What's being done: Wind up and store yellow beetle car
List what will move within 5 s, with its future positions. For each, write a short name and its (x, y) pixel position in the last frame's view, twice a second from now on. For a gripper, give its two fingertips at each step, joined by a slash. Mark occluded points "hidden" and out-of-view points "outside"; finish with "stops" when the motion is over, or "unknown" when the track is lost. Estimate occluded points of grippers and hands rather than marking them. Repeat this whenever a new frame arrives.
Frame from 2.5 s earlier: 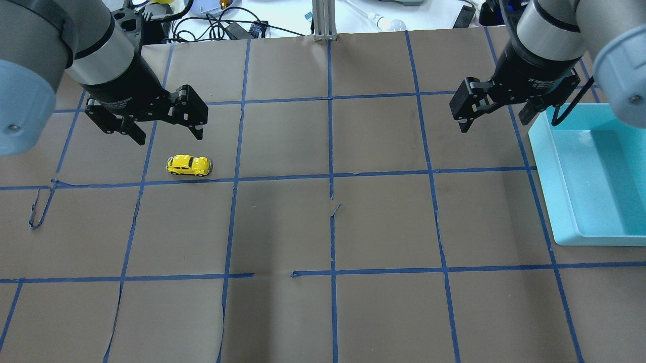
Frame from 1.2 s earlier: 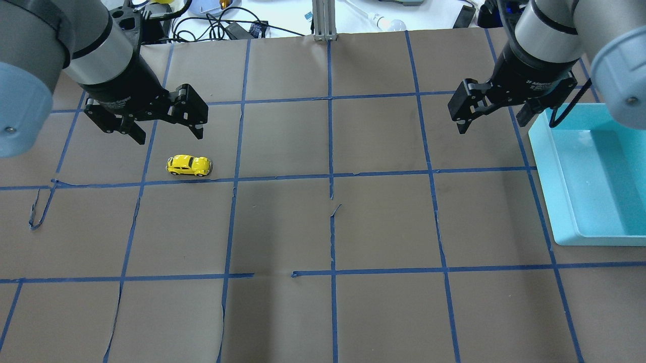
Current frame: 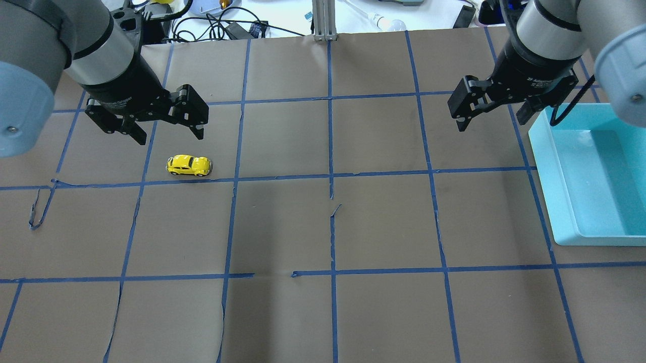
robot's left gripper: (148, 141)/(200, 135) (148, 141)/(200, 135) (148, 141)/(200, 136) (156, 136)/(202, 145) (154, 130)/(176, 157) (165, 139)/(160, 171) (184, 139)/(170, 168) (189, 147)/(177, 174) (189, 153)/(179, 175) (187, 157)/(182, 170) (186, 156)/(182, 169)

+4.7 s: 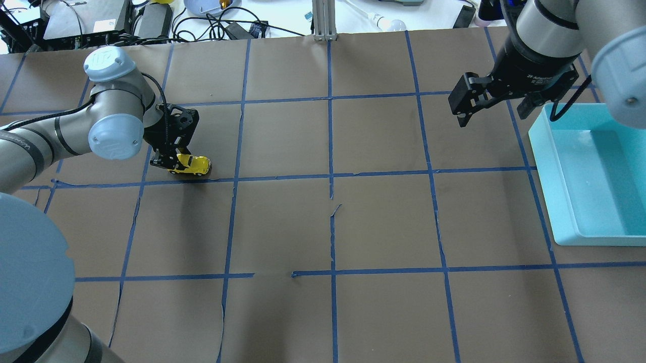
yellow beetle toy car: (189, 165) (189, 164) (188, 165) (186, 165) (182, 166) (176, 166) (172, 166) (167, 167) (161, 167) (154, 167) (151, 167)
robot's left gripper: (187, 156)/(182, 169) (186, 156)/(183, 169) (186, 157)/(182, 170) (185, 158)/(181, 171) (180, 159)/(176, 171) (174, 158)/(170, 170) (167, 159)/(163, 171) (165, 159)/(161, 171) (159, 160)/(155, 172) (154, 161)/(149, 173) (149, 160)/(144, 173)
robot's right gripper: (463, 121)/(518, 115) (464, 122)/(519, 115) (464, 122)/(519, 115) (464, 122)/(519, 115) (465, 123)/(520, 116) (468, 123)/(524, 116) (466, 127)/(522, 123) (465, 128)/(523, 127) stops

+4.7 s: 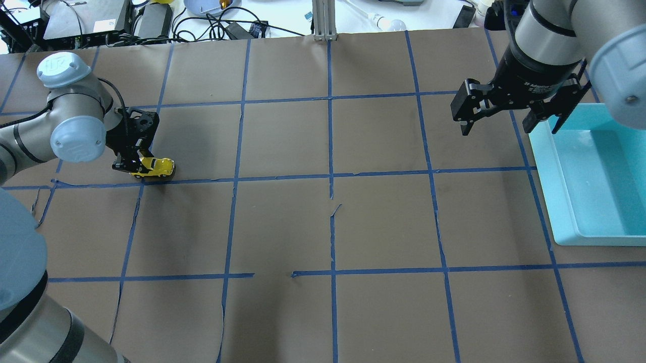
yellow beetle toy car: (152, 167) (151, 167) (174, 167) (201, 167) (244, 165) (309, 163) (374, 162) (412, 160) stops
robot's left gripper: (151, 160)/(147, 173) (149, 160)/(144, 173) (149, 159)/(143, 173) (148, 149)/(137, 177) (148, 148)/(138, 177) (150, 145)/(147, 174) (153, 133)/(173, 160) (147, 128)/(186, 145) (143, 120)/(195, 119) (159, 126)/(213, 122) (160, 126)/(214, 123)
robot's right gripper: (466, 130)/(523, 128) (467, 131)/(524, 129) (467, 131)/(524, 129) (467, 131)/(524, 129) (467, 131)/(524, 129) (467, 131)/(524, 129) (468, 131)/(525, 129) (467, 131)/(524, 129) (465, 132)/(521, 130) (458, 135)/(504, 118) (447, 132)/(480, 107)

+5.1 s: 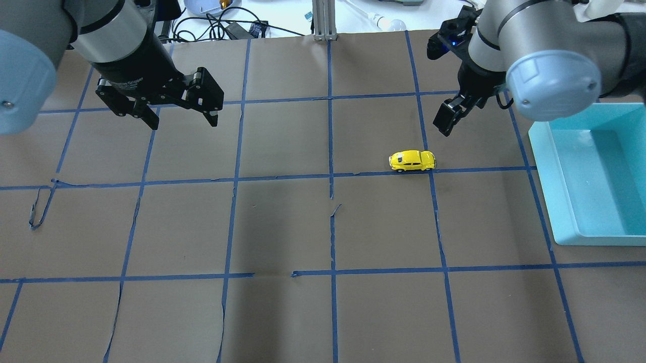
yellow beetle toy car: (412, 160) (412, 160) (412, 160) (412, 160) (414, 158) (416, 156) (476, 133) (561, 121) (592, 140) (600, 157) (594, 165)
robot's left gripper: (160, 126)/(214, 123) (158, 127)/(212, 124) (160, 129)/(214, 125) (161, 129)/(215, 126) (166, 131)/(219, 128) (166, 132)/(220, 130) stops
robot's right gripper: (444, 132)/(475, 107) (425, 152)/(444, 124) (413, 162)/(420, 130) (408, 168)/(413, 138) (408, 170)/(412, 146) (413, 163)/(415, 148) (469, 140)/(472, 124) (559, 127)/(560, 111) (605, 149)/(603, 133) (598, 172)/(595, 156) (594, 174)/(591, 158)

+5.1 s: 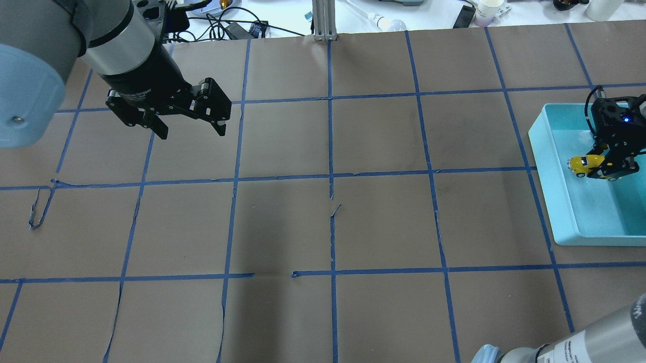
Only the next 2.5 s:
yellow beetle toy car: (593, 166) (586, 171) (581, 173) stops
robot's right gripper: (595, 175)/(591, 156) (614, 163)/(618, 130) (616, 135)/outside (570, 113)/(620, 109) (471, 117)/(523, 119) (443, 127)/(495, 128)

